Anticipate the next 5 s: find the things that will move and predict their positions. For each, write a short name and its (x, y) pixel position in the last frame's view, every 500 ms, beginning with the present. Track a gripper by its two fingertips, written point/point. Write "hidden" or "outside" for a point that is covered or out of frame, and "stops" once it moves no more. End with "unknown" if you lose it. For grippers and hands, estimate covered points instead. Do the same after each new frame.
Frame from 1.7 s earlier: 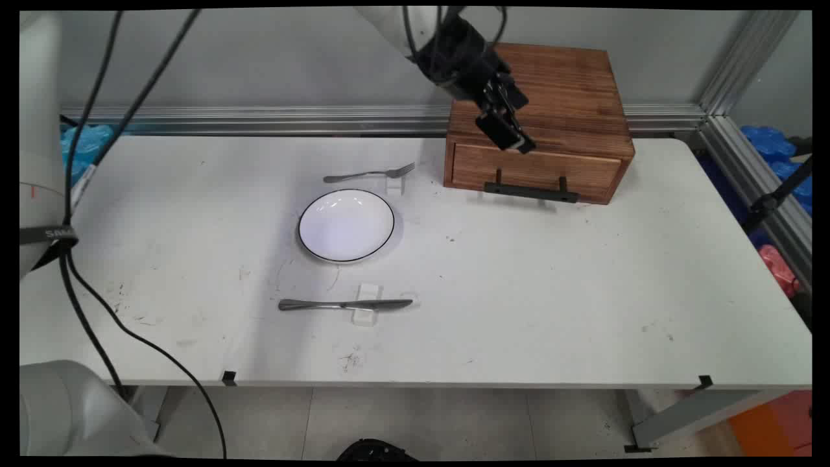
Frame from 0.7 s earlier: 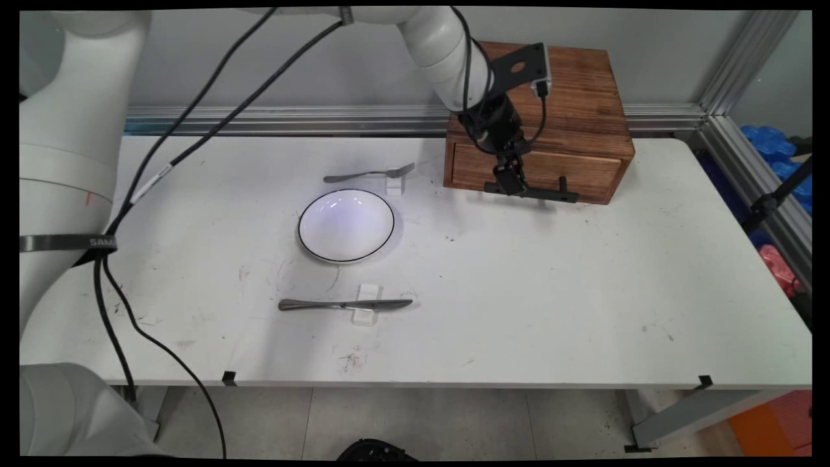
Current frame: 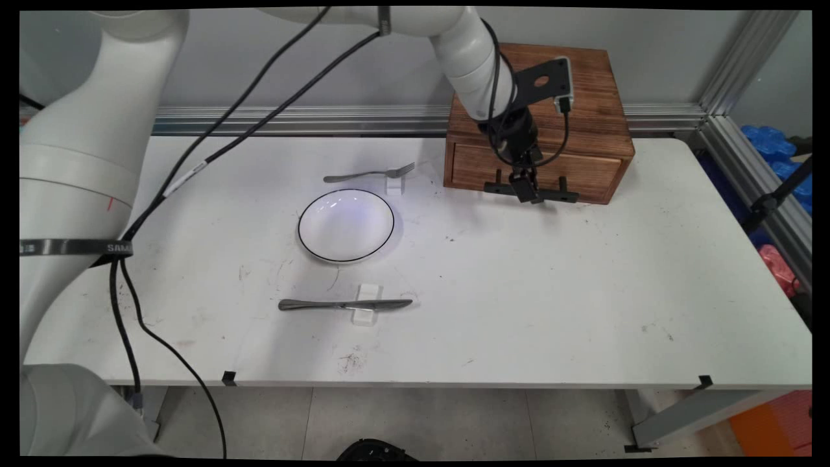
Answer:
wooden drawer with black handle: (534, 145) (534, 145) (534, 145) (534, 145) (534, 146) (534, 148) (534, 150) (536, 157) (536, 164) (536, 170) (537, 175)
black robot gripper: (529, 201)/(530, 163) (540, 210)/(538, 172) (539, 217)/(536, 179) (535, 224)/(533, 185) (530, 229)/(527, 190) (527, 236)/(525, 194) (524, 243)/(523, 198) (522, 252)/(521, 206) (519, 262)/(518, 216) (515, 274)/(515, 226) (516, 280)/(515, 232)

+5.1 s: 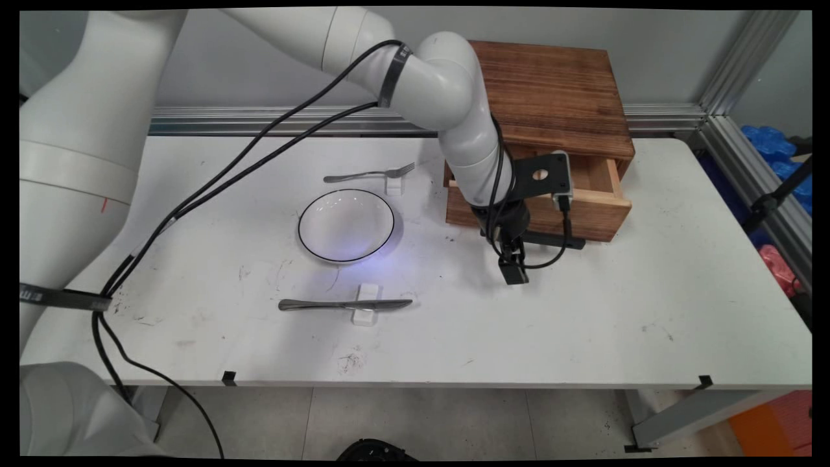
wooden drawer with black handle: (537, 176) (537, 182) (537, 188) (538, 195) (538, 202) (538, 209) (539, 216) (539, 220) (539, 223) (540, 227) (541, 230)
black robot gripper: (516, 282)/(515, 233) (515, 290)/(514, 242) (512, 300)/(511, 250) (503, 311)/(504, 260) (496, 323)/(498, 270) (494, 335)/(495, 281) (494, 346)/(495, 291) (493, 354)/(495, 297) (492, 361)/(494, 304) (492, 369)/(493, 311) (491, 376)/(493, 317)

